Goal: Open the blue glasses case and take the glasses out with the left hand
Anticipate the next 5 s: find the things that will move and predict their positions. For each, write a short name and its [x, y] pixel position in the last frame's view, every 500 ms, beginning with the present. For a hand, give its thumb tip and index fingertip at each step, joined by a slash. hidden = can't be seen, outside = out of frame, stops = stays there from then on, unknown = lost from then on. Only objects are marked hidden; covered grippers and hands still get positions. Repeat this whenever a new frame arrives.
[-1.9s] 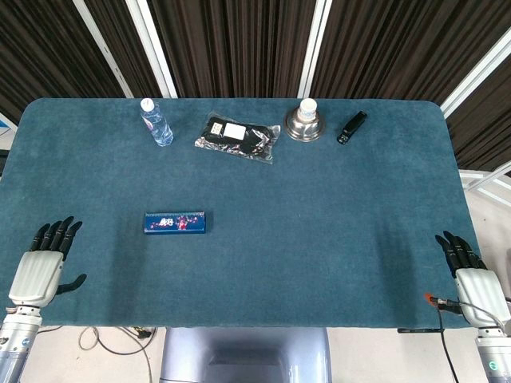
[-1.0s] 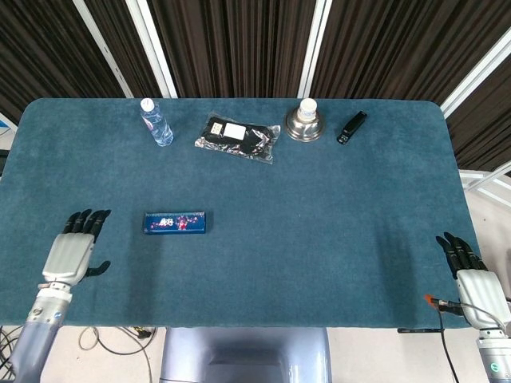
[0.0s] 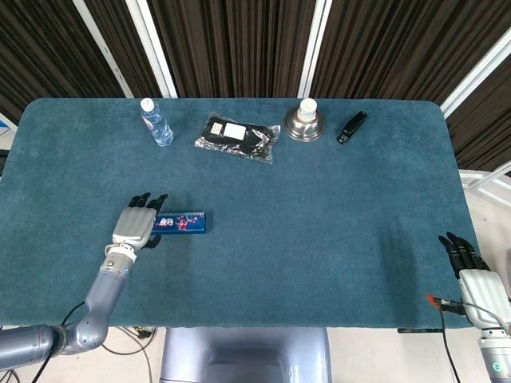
left hand: [159, 235]/[167, 195] [163, 234]/[171, 195] [164, 233]/[172, 195] [165, 232]/[173, 195] [166, 232]/[174, 196] [166, 230]/[174, 196] [168, 226]/[176, 194] [169, 220]/[178, 191] [173, 215]/[182, 185] [175, 212]/[182, 177] [167, 227]/[172, 180]

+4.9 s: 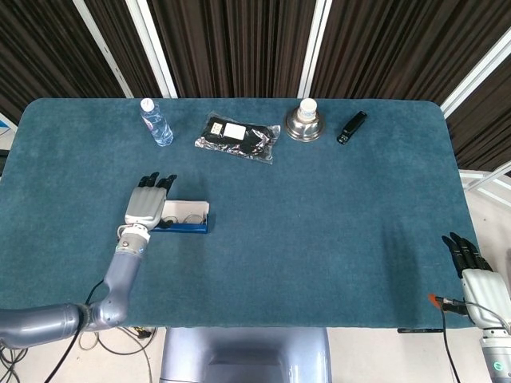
blue glasses case: [179, 216] [180, 211] [180, 210] [180, 209] [172, 218] [167, 242] [176, 248] [184, 255] [189, 255] [192, 253] [196, 251]
wire-frame glasses: [180, 221] [180, 221] [180, 221] [180, 221] [178, 227] [180, 239] [185, 240] [191, 240] [193, 239] stops
left hand: [172, 222]/[176, 176] [148, 246]/[157, 199] [146, 247]/[157, 210] [148, 250]/[159, 219] [144, 263]/[154, 236] [163, 287]/[177, 261] [182, 283]/[197, 257] [196, 272]/[209, 250] [200, 263]/[211, 243] [203, 255]/[212, 237] [204, 249]/[213, 233]

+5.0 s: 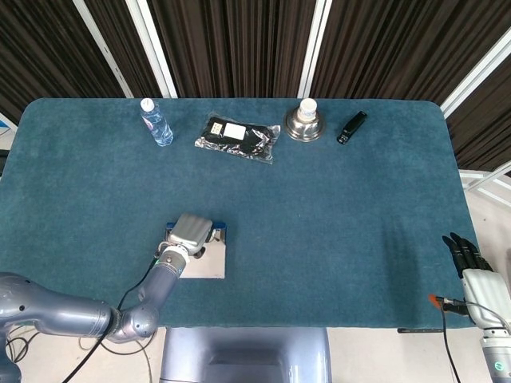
left hand: [204, 249]/[213, 233] [200, 250]/[209, 232] [189, 252]/[199, 231] [177, 252]/[188, 228] [180, 248]/[188, 216] [181, 236]/[186, 211] [184, 229]/[187, 211] [188, 228]/[190, 213] [189, 227]/[191, 215] stops

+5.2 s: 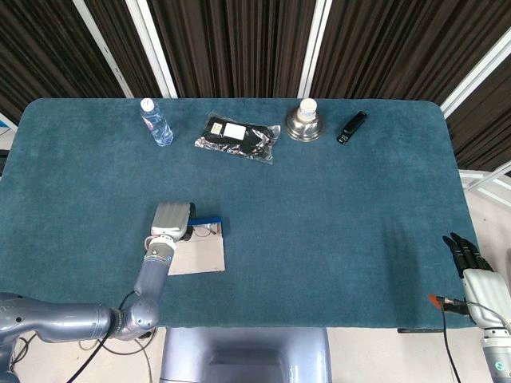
blue glasses case: [193, 246] [193, 247] [192, 241] [185, 235] [177, 232] [174, 231] [172, 228] [172, 229] [170, 223] stops
wire-frame glasses: [192, 231] [192, 233] [190, 227] [183, 220] [176, 217] [174, 216] [172, 222] [171, 249] [168, 244] stops
left hand: [192, 227]/[193, 216] [193, 229]/[195, 218] [191, 223]/[193, 211] [184, 217]/[189, 204] [177, 213]/[183, 199] [175, 212]/[181, 197] [172, 210]/[180, 194] [172, 210]/[178, 195] [169, 207]/[175, 187] [171, 218]/[174, 187] [162, 236]/[164, 220]

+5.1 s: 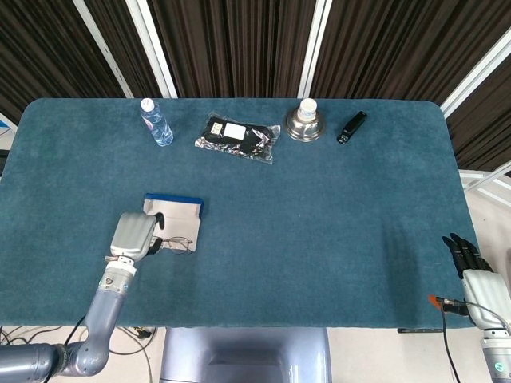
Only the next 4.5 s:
wire-frame glasses: [168, 243] [168, 243] [168, 243] [169, 244] [170, 245] [178, 244] [199, 241] [229, 243] [234, 241] [234, 241]
left hand: [161, 239]/[162, 227] [162, 246]/[164, 237] [166, 244]/[167, 237] [168, 244]/[169, 238] [169, 244]/[170, 240] [176, 242]/[178, 237] [197, 239]/[199, 234] [228, 242]/[230, 236] [226, 246]/[229, 227] [168, 243]/[169, 200]

